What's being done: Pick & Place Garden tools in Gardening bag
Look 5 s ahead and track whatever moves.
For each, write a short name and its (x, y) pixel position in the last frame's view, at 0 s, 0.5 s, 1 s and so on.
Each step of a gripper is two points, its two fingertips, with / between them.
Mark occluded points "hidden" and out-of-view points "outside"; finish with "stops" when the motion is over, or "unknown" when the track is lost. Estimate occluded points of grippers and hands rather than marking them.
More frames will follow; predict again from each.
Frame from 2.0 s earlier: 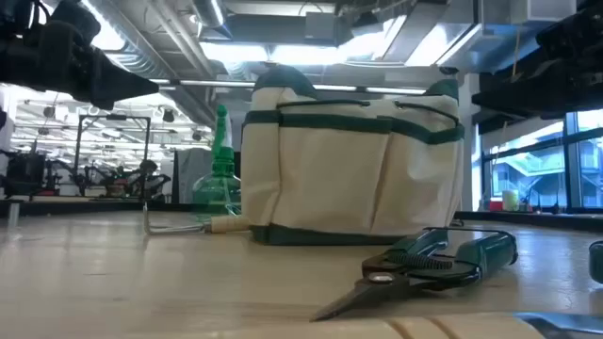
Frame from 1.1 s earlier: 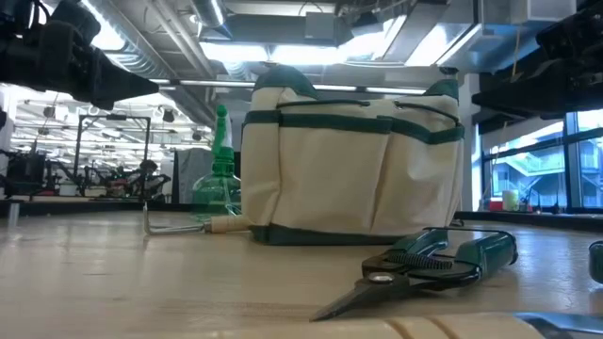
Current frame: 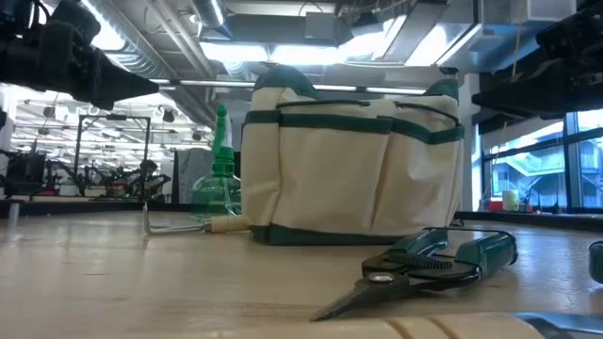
robot's left gripper: (157, 90)/(157, 90) (157, 90)/(157, 90) (157, 90)/(157, 90) (157, 90)/(157, 90) (159, 66)/(159, 65) outside outside outside outside outside outside
robot's right gripper: (481, 96)/(472, 99) (481, 96)/(472, 99) (481, 96)/(472, 99) (481, 96)/(472, 99) (481, 96)/(472, 99) (480, 48)/(474, 50) outside outside outside outside outside

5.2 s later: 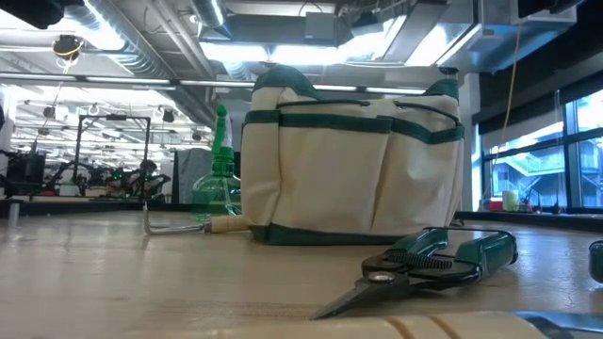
robot's right gripper: outside outside outside outside outside outside/(555, 10) outside outside/(585, 228) outside outside/(595, 249) outside/(584, 269)

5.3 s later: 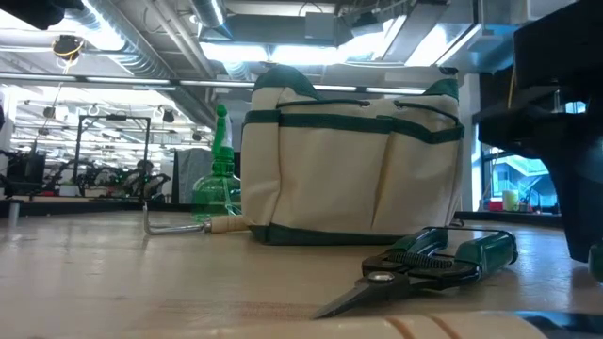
cream and green canvas gardening bag: (352, 162) (352, 162) (352, 162) (352, 162) (352, 162) (352, 162) (352, 162) (356, 162) (365, 162) (378, 162) (389, 162)
green-handled pruning shears: (598, 262) (585, 224) (566, 155) (489, 4) (352, 10) (344, 23) (350, 40) (350, 55) hidden hidden hidden
robot's right gripper: outside/(593, 283) outside outside outside (303, 3)/(303, 3) (334, 15)/(334, 17) (333, 57)/(333, 59) (341, 94)/(341, 96) (351, 126)/(351, 126) (364, 166)/(364, 166) (372, 157)/(371, 157)

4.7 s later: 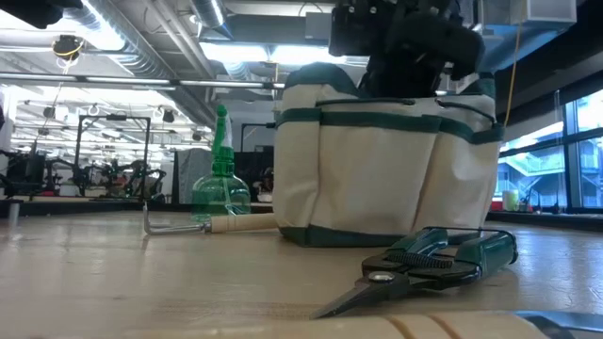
cream and green canvas gardening bag: (384, 162) (392, 162) (394, 163) (392, 164) (376, 162) (333, 156) (330, 166) (334, 167) (338, 169) stops
robot's right gripper: (369, 156)/(368, 156) (378, 182)/(376, 182) (380, 195)/(378, 194) (375, 203)/(373, 203) (352, 181)/(345, 183) (327, 143)/(325, 147) (337, 162)/(336, 163) (339, 166)/(339, 161) (341, 165)/(342, 163) (348, 165)/(348, 165) (353, 165)/(353, 165)

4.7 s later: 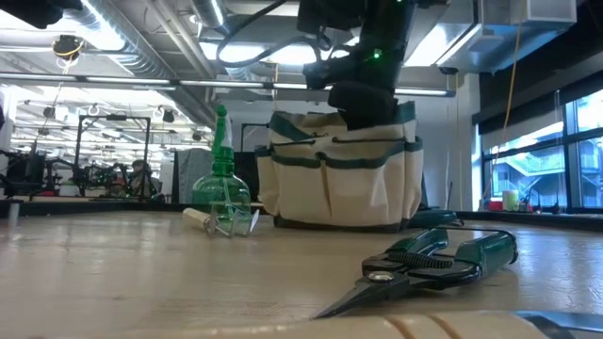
cream and green canvas gardening bag: (339, 170) (340, 170) (340, 170) (340, 170) (340, 170) (340, 170) (340, 170) (342, 170) (342, 170) (340, 169) (327, 153)
robot's right gripper: (350, 166)/(350, 166) (352, 156)/(353, 156) (347, 143)/(347, 143) (353, 131)/(353, 131) (355, 100)/(355, 100) (328, 90)/(329, 95) (334, 139)/(335, 135) (334, 142)/(336, 140) (336, 142)/(336, 142) (337, 137)/(337, 137) (330, 95)/(330, 95)

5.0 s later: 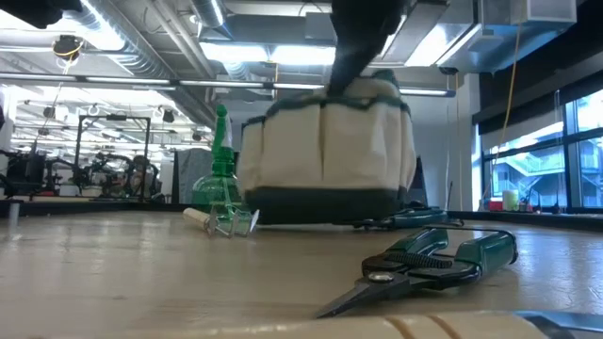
wooden-handled hand rake: (218, 222) (218, 222) (194, 221) (182, 221) stops
robot's right gripper: (330, 95)/(330, 95) (338, 90)/(338, 91) (343, 144)/(343, 144) (336, 122)/(336, 122) (336, 116)/(336, 118) (327, 106)/(325, 109) outside outside (543, 139)/(463, 135) (568, 184)/(452, 168) (524, 255)/(452, 231)

